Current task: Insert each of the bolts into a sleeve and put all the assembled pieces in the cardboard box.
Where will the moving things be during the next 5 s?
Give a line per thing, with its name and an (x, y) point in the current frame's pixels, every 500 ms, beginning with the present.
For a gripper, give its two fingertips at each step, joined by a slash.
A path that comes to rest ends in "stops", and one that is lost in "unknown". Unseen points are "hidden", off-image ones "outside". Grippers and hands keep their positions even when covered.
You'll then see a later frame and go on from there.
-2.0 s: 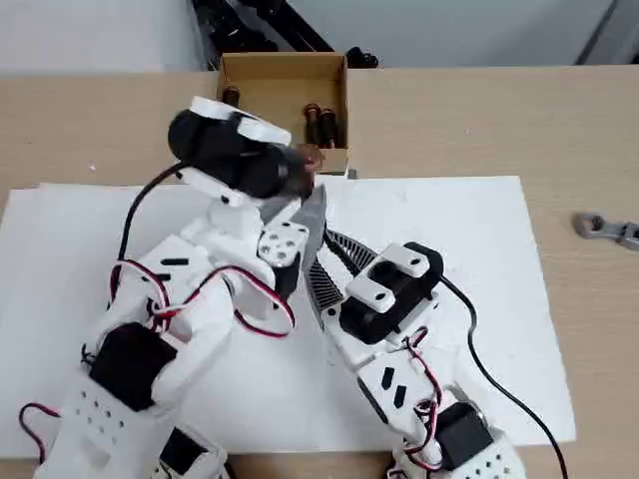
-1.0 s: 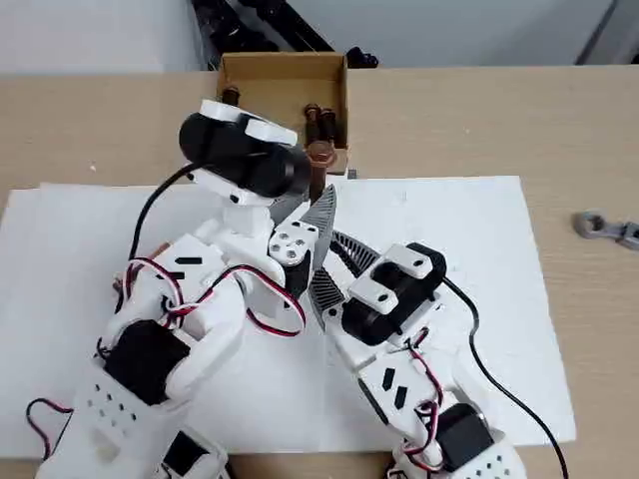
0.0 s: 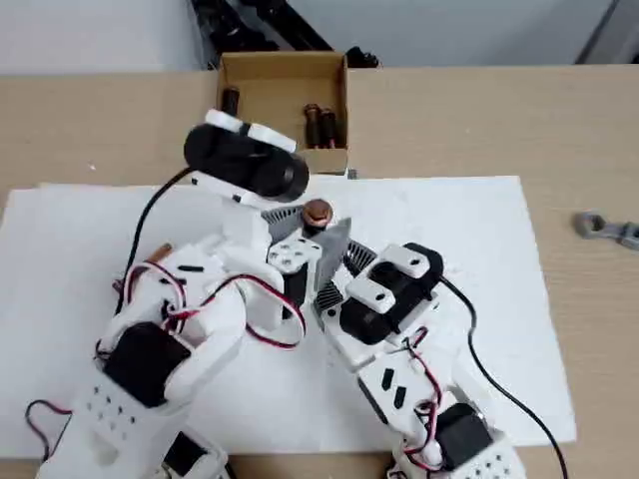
copper bolt: (316, 233) (323, 208) (324, 110) (304, 75) (298, 106) (286, 117) (267, 119) (248, 122) (241, 123) stops
black sleeve: (316, 232) (322, 206) (322, 106) (302, 71) (298, 104) (287, 115) (267, 119) (247, 122) (240, 124) stops
copper bolt: (143, 267) hidden hidden (143, 267) (143, 267) (143, 267) (143, 267) (143, 267) (147, 266) (153, 263) (160, 260)
white paper sheet: (172, 317) (172, 317) (172, 317) (172, 317) (172, 317) (172, 317) (172, 317) (172, 317) (175, 316) (180, 314) (185, 312)
left gripper: (303, 208)/(349, 219) (241, 217)/(288, 230) (125, 224)/(148, 225) (62, 239)/(82, 240) (56, 249)/(77, 251) (59, 249)/(81, 252) (79, 259)/(99, 267) (100, 269)/(117, 281) (114, 270)/(130, 284) (124, 266)/(138, 281) (134, 262)/(146, 278)
right gripper: (307, 246)/(329, 232) (315, 218)/(335, 200) (307, 114)/(331, 103) (290, 74)/(313, 69) (291, 108)/(317, 102) (301, 114)/(335, 106) (322, 133)/(349, 124) (344, 152)/(362, 142) (352, 162)/(367, 153) (352, 167)/(366, 158) (352, 172)/(366, 163)

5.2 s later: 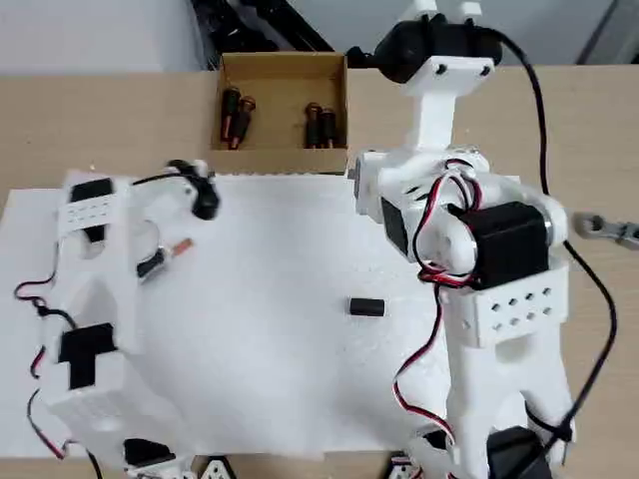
copper bolt: (163, 258) hidden (165, 277) (177, 281) (177, 279) (178, 278) (178, 278) (178, 278) (178, 278) (178, 278) (171, 271)
left gripper: (138, 260)/(150, 276) (121, 267)/(131, 290) (124, 269)/(134, 292) (148, 269)/(157, 290) (152, 266)/(161, 293) (151, 270)/(164, 284) (146, 276)/(166, 269) (147, 282)/(170, 261) (154, 288)/(174, 263) (162, 294)/(179, 265) (152, 280)/(167, 258)
right gripper: (351, 174)/(365, 165) (351, 174)/(365, 165) (352, 175)/(366, 166) (367, 172)/(380, 164) stops

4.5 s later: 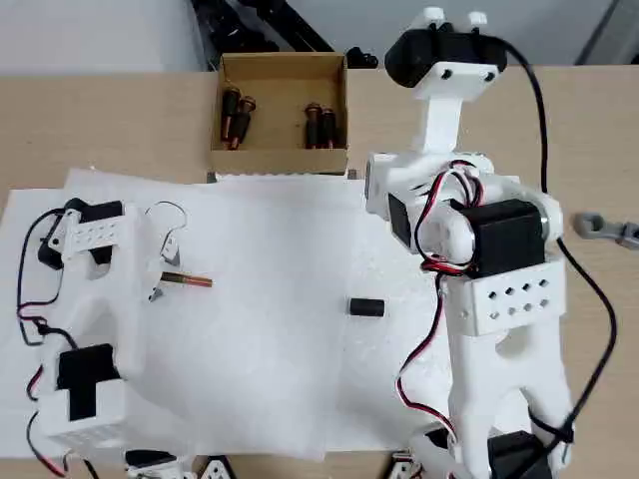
copper bolt: (178, 278) (171, 271) (164, 263) (115, 208) (62, 170) hidden (78, 285) stops
left gripper: (162, 294)/(179, 265) (152, 280)/(167, 258) (142, 266)/(155, 251) (100, 202)/(115, 191) (45, 165)/(76, 157) (64, 245)/(91, 244) (67, 274)/(93, 270) stops
right gripper: (367, 172)/(380, 164) (367, 172)/(380, 164) (367, 172)/(380, 164) (363, 224)/(375, 212) (350, 275)/(365, 253) (355, 309)/(366, 280) (361, 319)/(368, 289) (361, 321)/(368, 292) (359, 322)/(365, 296) (355, 316)/(362, 296) (353, 303)/(364, 286)

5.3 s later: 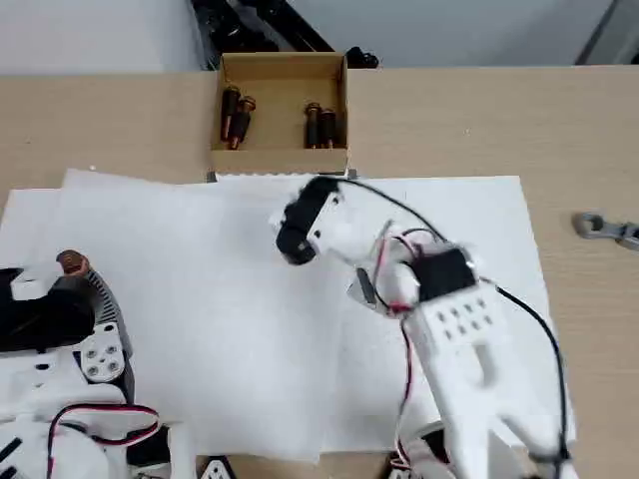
copper bolt: (77, 284) (76, 265) (78, 246) (150, 216) (259, 204) (304, 205) (306, 205) (294, 202) (290, 200) (299, 204) (302, 215)
black sleeve: hidden hidden (395, 234) (347, 233) (324, 244) (312, 252) (305, 256) stops
left gripper: (65, 273)/(90, 269) (64, 253)/(89, 248) (67, 233)/(91, 229) (141, 204)/(165, 202) (252, 191)/(276, 192) (297, 190)/(321, 193) (299, 190)/(323, 193) (287, 187)/(310, 186) (283, 185)/(306, 183) (292, 189)/(315, 187) (294, 201)/(316, 200)
right gripper: (352, 295)/(365, 279) (371, 270)/(394, 256) (377, 246)/(407, 233) (329, 245)/(358, 234) (309, 257)/(334, 244) (299, 267)/(323, 251) (293, 271)/(316, 254) stops

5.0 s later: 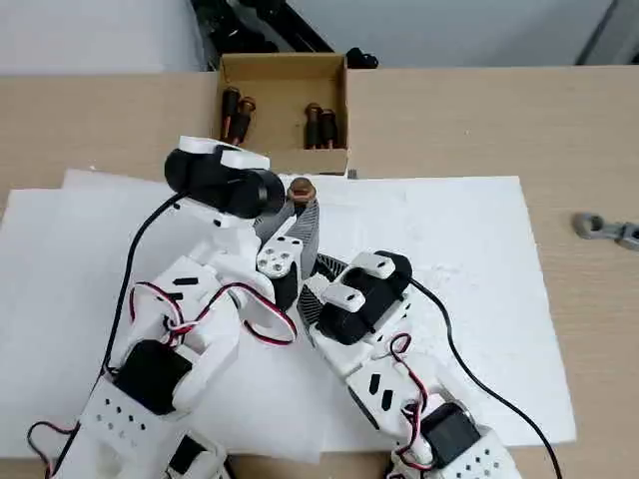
copper bolt: (302, 215) (317, 201) (332, 187) (347, 174) (331, 84) (316, 89) (300, 111) (260, 126) stops
black sleeve: (305, 256) (319, 230) (333, 203) (347, 176) (331, 86) (316, 89) (300, 110) (259, 122) stops
left gripper: (294, 201)/(316, 200) (260, 193)/(282, 192) (226, 185)/(247, 184) (192, 177)/(213, 176) (132, 204)/(152, 204) (128, 234)/(145, 234) (135, 244)/(152, 244) (135, 239)/(152, 239) (134, 237)/(151, 237) (133, 243)/(150, 243) (146, 270)/(162, 270)
right gripper: (293, 271)/(316, 254) (306, 243)/(331, 228) (319, 214)/(345, 201) (332, 185)/(359, 174) (315, 99)/(341, 90) (303, 95)/(327, 89) (298, 114)/(323, 108) (298, 116)/(333, 108) (339, 91)/(362, 84) (429, 175)/(442, 170) (452, 260)/(464, 257)

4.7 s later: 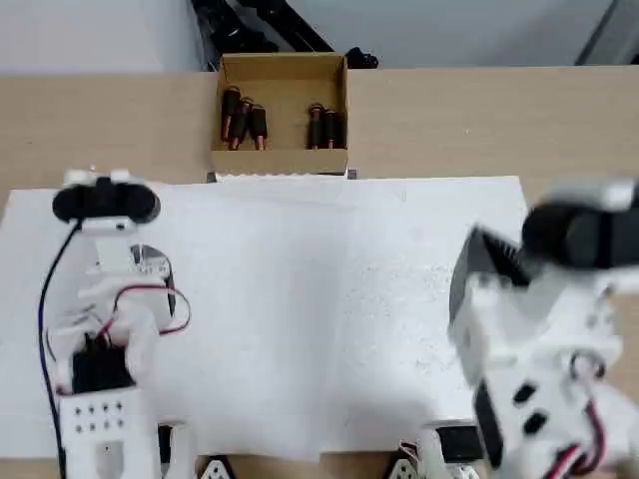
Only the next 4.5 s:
left gripper: (133, 246)/(150, 247) (155, 286)/(171, 286) (125, 296)/(140, 296) (124, 294)/(139, 294) (155, 289)/(171, 289) (168, 287)/(184, 286) stops
right gripper: (472, 231)/(483, 229) (439, 280)/(452, 277) (415, 323)/(428, 318) (412, 328)/(425, 323) stops

